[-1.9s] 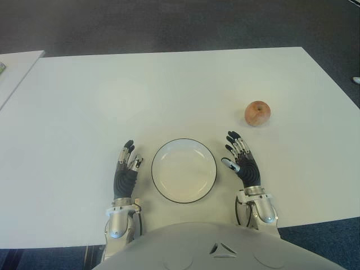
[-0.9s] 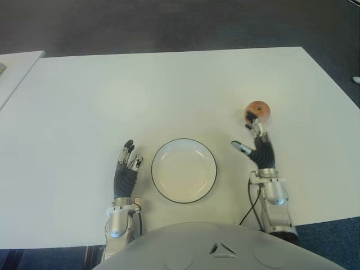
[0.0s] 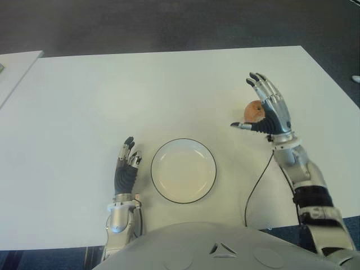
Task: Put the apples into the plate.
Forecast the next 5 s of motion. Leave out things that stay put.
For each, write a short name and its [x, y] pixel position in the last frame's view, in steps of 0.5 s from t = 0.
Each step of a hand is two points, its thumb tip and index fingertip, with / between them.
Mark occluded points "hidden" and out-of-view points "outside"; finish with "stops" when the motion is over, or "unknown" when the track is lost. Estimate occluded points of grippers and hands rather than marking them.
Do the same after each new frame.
left robot hand: [140, 157]/[132, 137] [141, 158]/[133, 137] [138, 159]/[130, 138] [135, 161]/[128, 139] [134, 162]/[127, 140] [131, 163]/[124, 140] [131, 162]/[124, 140] [130, 163]/[123, 140] [128, 165]/[121, 142] [125, 168]/[119, 145] [121, 170]/[116, 147]
right robot hand: [231, 125]/[247, 79] [232, 107]/[245, 67] [239, 100]/[253, 66] [238, 99]/[253, 70] [238, 102]/[254, 75] [238, 102]/[254, 76] [237, 104]/[253, 79] [235, 110]/[250, 86] stops

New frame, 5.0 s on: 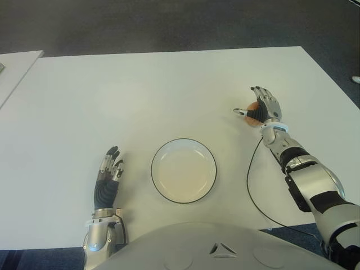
red apple: [258, 114] [258, 114] [258, 114] [257, 114] [258, 114] [259, 114] [258, 112] [258, 108] [256, 106] [246, 109] [231, 115]
left robot hand: [121, 170]/[116, 147] [120, 173]/[117, 148] [120, 174]/[117, 148] [119, 175]/[118, 148] [119, 176]/[118, 148] [118, 177]/[117, 147] [117, 176]/[116, 145] stops
right robot hand: [234, 110]/[251, 88] [234, 111]/[251, 89] [234, 114]/[249, 98] [233, 115]/[247, 101] [234, 115]/[248, 101] [234, 116]/[248, 101] [234, 115]/[247, 99] [234, 112]/[246, 95] [233, 110]/[244, 91] [224, 112]/[233, 92] [210, 119]/[217, 97]

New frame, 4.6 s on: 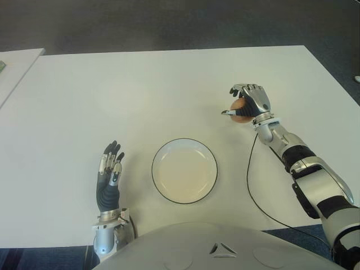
red apple: [243, 110] [228, 116] [219, 126] [218, 123] [217, 116] [210, 114] stops
right robot hand: [222, 113]/[231, 92] [208, 121]/[213, 98] [203, 125]/[206, 102] [204, 125]/[208, 102] [203, 127]/[206, 103] [202, 127]/[204, 103] [201, 125]/[204, 101] [199, 126]/[200, 92] [199, 126]/[199, 95] stops

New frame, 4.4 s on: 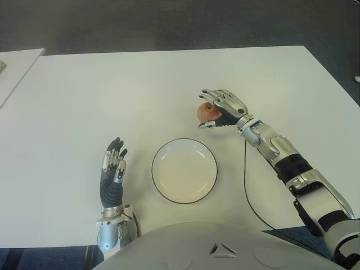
left robot hand: [121, 170]/[119, 138] [122, 170]/[119, 138] [123, 171]/[120, 139] [124, 172]/[121, 139] [126, 174]/[123, 140] [127, 175]/[124, 141] stops
right robot hand: [199, 127]/[199, 96] [198, 126]/[199, 97] [198, 125]/[199, 98] [197, 124]/[198, 99] [193, 123]/[195, 98] [190, 123]/[192, 98] [188, 123]/[190, 98] [188, 124]/[190, 99] [188, 124]/[190, 99] [192, 125]/[195, 101] [195, 125]/[200, 102]

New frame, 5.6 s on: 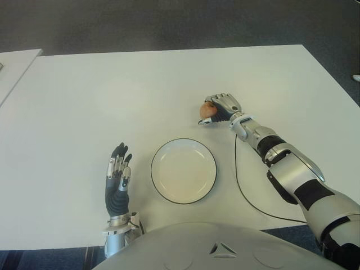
red apple: [211, 111] [211, 111] [211, 111] [205, 111] [199, 112] [195, 128] [193, 147] [192, 155] [192, 160] [190, 164] [182, 159]
white plate with dark rim: [184, 171] [184, 171] [184, 171] [184, 171] [184, 171] [184, 171] [184, 171] [184, 171] [184, 171] [183, 170] [178, 162]
left robot hand: [126, 178]/[123, 143] [125, 178]/[123, 143] [125, 178]/[123, 143] [125, 177]/[122, 143] [125, 177]/[122, 142] [127, 175]/[123, 141] [128, 172]/[124, 141] [132, 170]/[127, 141] [135, 169]/[130, 141] [138, 168]/[132, 141] [139, 169]/[132, 141]
right robot hand: [198, 124]/[205, 101] [198, 123]/[205, 101] [198, 123]/[205, 101] [194, 127]/[197, 100] [190, 131]/[190, 100] [188, 151]/[183, 115] [190, 173]/[180, 133] [190, 182]/[178, 142] [191, 187]/[177, 148] [189, 190]/[175, 152] [180, 183]/[169, 148]

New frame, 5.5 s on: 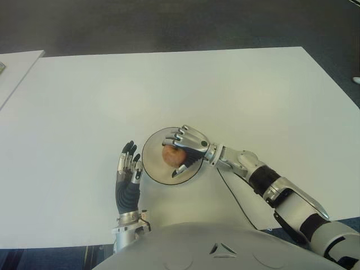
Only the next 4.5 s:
red apple: [175, 155] [175, 154] [176, 154] [181, 157] [185, 159] [189, 160] stops
white plate with dark rim: [173, 156] [172, 155] [173, 155] [177, 158] [183, 161] [187, 163] stops
right robot hand: [172, 176]/[163, 144] [172, 175]/[162, 143] [173, 175]/[164, 143] [179, 178]/[166, 145] [186, 179]/[169, 142] [192, 179]/[173, 139] [193, 173]/[175, 133] [193, 165]/[176, 125] [208, 133]/[196, 101] [233, 124]/[222, 108]

